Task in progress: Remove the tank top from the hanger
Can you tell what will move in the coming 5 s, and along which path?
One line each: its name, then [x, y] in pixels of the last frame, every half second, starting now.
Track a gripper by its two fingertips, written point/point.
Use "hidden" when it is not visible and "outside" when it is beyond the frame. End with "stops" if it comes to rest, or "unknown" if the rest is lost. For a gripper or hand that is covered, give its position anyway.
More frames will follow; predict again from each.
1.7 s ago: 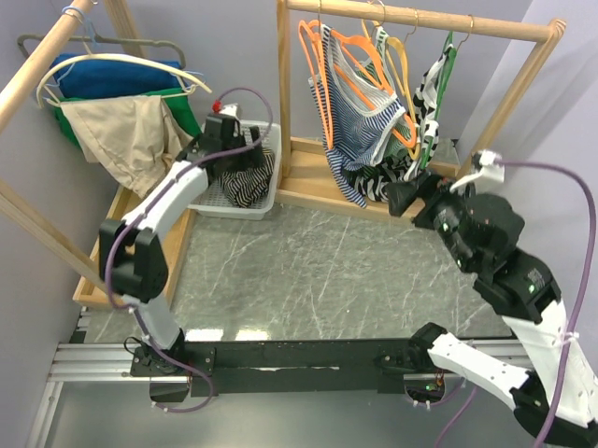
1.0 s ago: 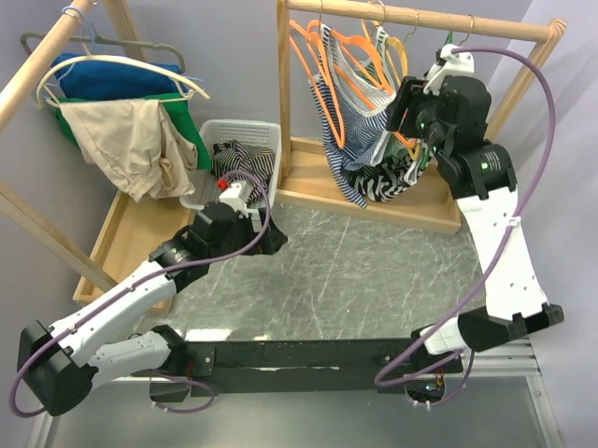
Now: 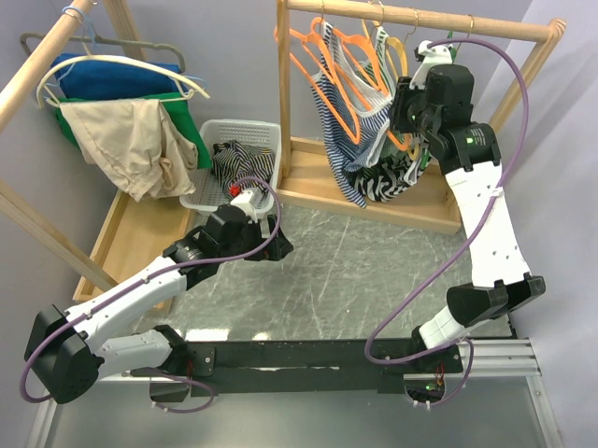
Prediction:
robot's right gripper: [389, 110]/[399, 110] [383, 114]/[394, 113] [383, 131]/[399, 130] [394, 136]/[402, 136] [390, 133]/[408, 131] [388, 119]/[402, 118] [387, 130]/[402, 129] [398, 120]/[415, 119] [399, 124]/[409, 124] [398, 129]/[398, 129] [391, 120]/[391, 120]

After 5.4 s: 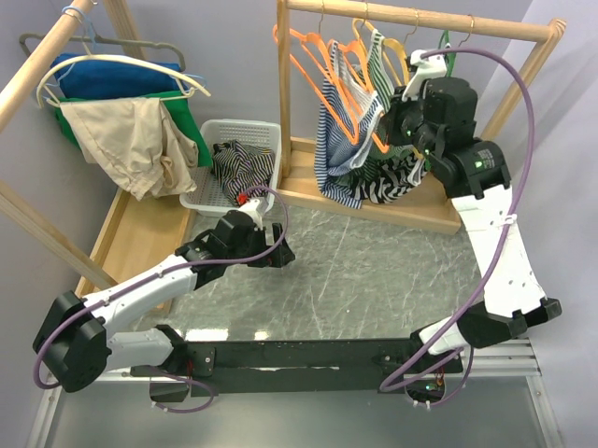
blue and white striped tank top: [346, 132] [354, 135] [362, 142] [379, 173] [364, 205] [354, 219] [351, 223] [350, 225] [345, 225] [340, 227] [337, 230]
orange plastic hanger: [357, 89] [368, 95] [379, 104] [398, 151] [375, 200] [362, 225] [357, 233] [356, 235] [354, 238] [351, 240] [348, 243]
robot's left gripper: [267, 254]/[294, 255] [267, 253]/[293, 254] [265, 251]/[291, 252] [262, 251]/[290, 252] [263, 241]/[290, 241] [269, 207]/[298, 206] [290, 211]/[314, 213] [306, 204]/[306, 204] [293, 193]/[293, 193] [274, 192]/[274, 192] [280, 209]/[287, 209]
robot's right gripper: [383, 118]/[383, 118] [407, 109]/[407, 109] [409, 131]/[409, 131] [433, 184]/[433, 184] [413, 226]/[413, 226] [402, 249]/[402, 249] [400, 251]/[400, 251] [399, 252]/[399, 252] [399, 258]/[399, 258] [400, 265]/[400, 265] [394, 263]/[394, 263]

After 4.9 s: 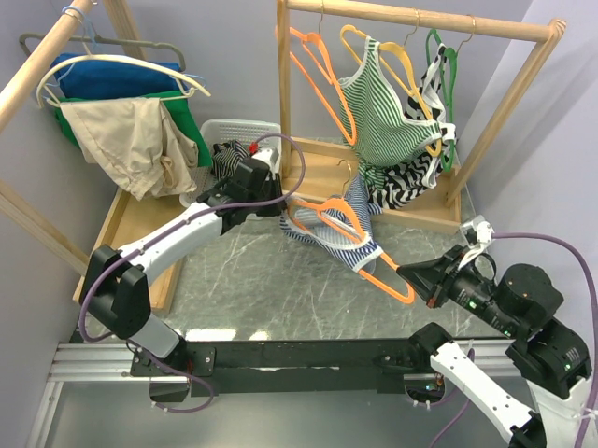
orange plastic hanger: [349, 243] [344, 247] [341, 248] [335, 249] [332, 250] [329, 250] [321, 247] [322, 250] [323, 247] stops
robot's left gripper: [280, 206]/[286, 206] [282, 220]/[290, 220] [257, 242]/[283, 243] [276, 202]/[303, 207] [308, 194]/[331, 202] [316, 202]/[323, 204] [313, 201]/[313, 201] [318, 200]/[318, 200] [299, 199]/[299, 199] [315, 194]/[315, 194] [317, 195]/[317, 195]
robot's right gripper: [396, 263]/[396, 263] [391, 259]/[391, 259] [389, 257]/[389, 257] [382, 258]/[382, 258] [377, 257]/[377, 257] [377, 257]/[377, 257] [386, 243]/[403, 236] [362, 239]/[380, 239] [351, 228]/[367, 227] [350, 241]/[366, 237] [354, 244]/[371, 239]

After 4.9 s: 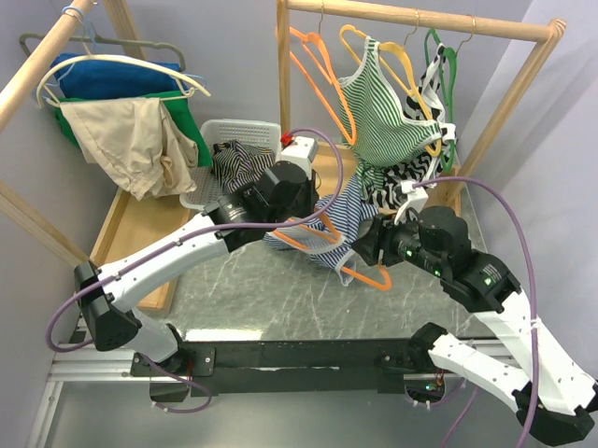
orange plastic hanger: [326, 245] [324, 246] [322, 248] [329, 246] [336, 243] [336, 246] [337, 244] [337, 243] [321, 249] [316, 253] [316, 254]
robot's left gripper: [317, 195]/[317, 195] [317, 196]/[317, 196] [317, 198]/[317, 198] [269, 201]/[303, 205] [256, 216]/[284, 216] [273, 211]/[273, 211] [254, 198]/[254, 198] [274, 223]/[274, 223] [268, 251]/[293, 254] [282, 204]/[313, 210] [298, 199]/[321, 205]
robot's right gripper: [352, 242]/[369, 238] [357, 260]/[371, 253] [360, 263]/[360, 263] [369, 264]/[369, 264] [375, 264]/[375, 264] [377, 268]/[377, 268] [382, 271]/[382, 271] [382, 269]/[382, 269] [361, 266]/[361, 266] [355, 268]/[355, 268] [355, 269]/[355, 269]

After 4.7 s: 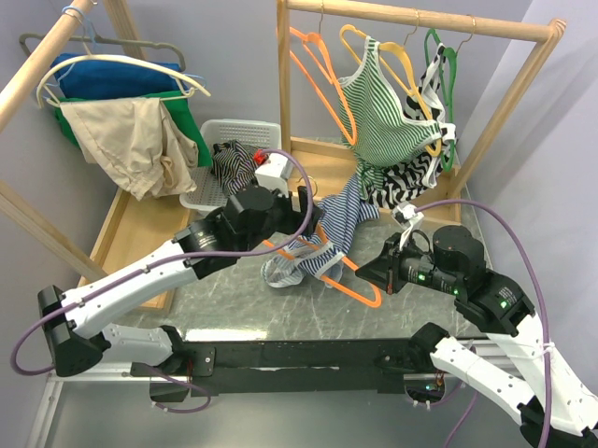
blue and white striped tank top: [319, 237] [319, 237] [319, 237] [319, 238] [319, 238] [319, 238] [320, 238] [334, 239] [336, 241] [331, 252] [329, 258]
orange plastic hanger: [316, 254] [317, 254] [316, 253] [318, 243] [316, 240] [312, 239] [309, 237] [281, 237] [257, 238] [250, 239] [265, 250]
robot's left gripper: [292, 202]/[321, 209] [310, 199]/[319, 201] [314, 201]/[314, 201] [310, 187]/[310, 187] [308, 188]/[308, 188] [308, 188]/[308, 188] [305, 189]/[305, 189] [269, 193]/[269, 193] [227, 189]/[227, 189] [222, 190]/[222, 190] [264, 201]/[264, 201]
robot's right gripper: [355, 268]/[355, 268] [355, 269]/[355, 269] [355, 265]/[363, 261] [352, 243]/[368, 239] [327, 242]/[342, 243] [328, 234]/[338, 236] [331, 238]/[331, 238] [365, 244]/[365, 244] [343, 260]/[343, 260] [326, 264]/[342, 260] [322, 268]/[341, 255]

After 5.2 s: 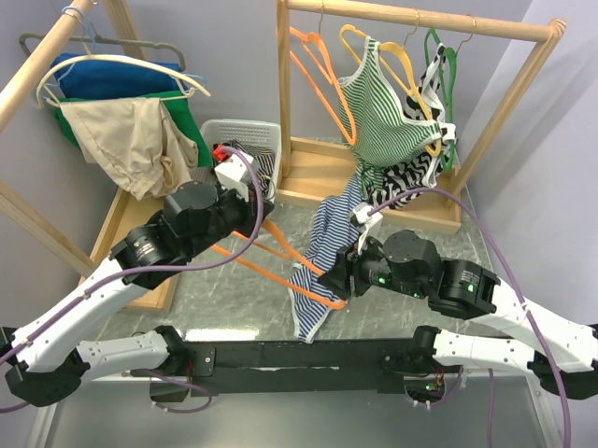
orange plastic hanger: [273, 255] [277, 259] [299, 258] [370, 213] [360, 173] [352, 130] [352, 72] [335, 79] [338, 81] [334, 73] [336, 75]
robot's left gripper: [273, 203]/[273, 203] [279, 204]/[279, 204] [255, 192]/[289, 208] [231, 189]/[267, 195] [257, 200]/[291, 208] [265, 204]/[297, 212] [266, 206]/[299, 214] [268, 210]/[300, 219] [275, 216]/[306, 224] [313, 243]/[342, 253] [327, 243]/[355, 252]
robot's right gripper: [317, 277]/[331, 266] [321, 283]/[321, 283] [335, 275]/[335, 275] [391, 248]/[391, 248] [399, 200]/[399, 200] [372, 164]/[372, 164] [371, 106]/[371, 106] [352, 111]/[352, 111] [340, 121]/[378, 117] [396, 162]/[435, 166] [394, 194]/[427, 199]

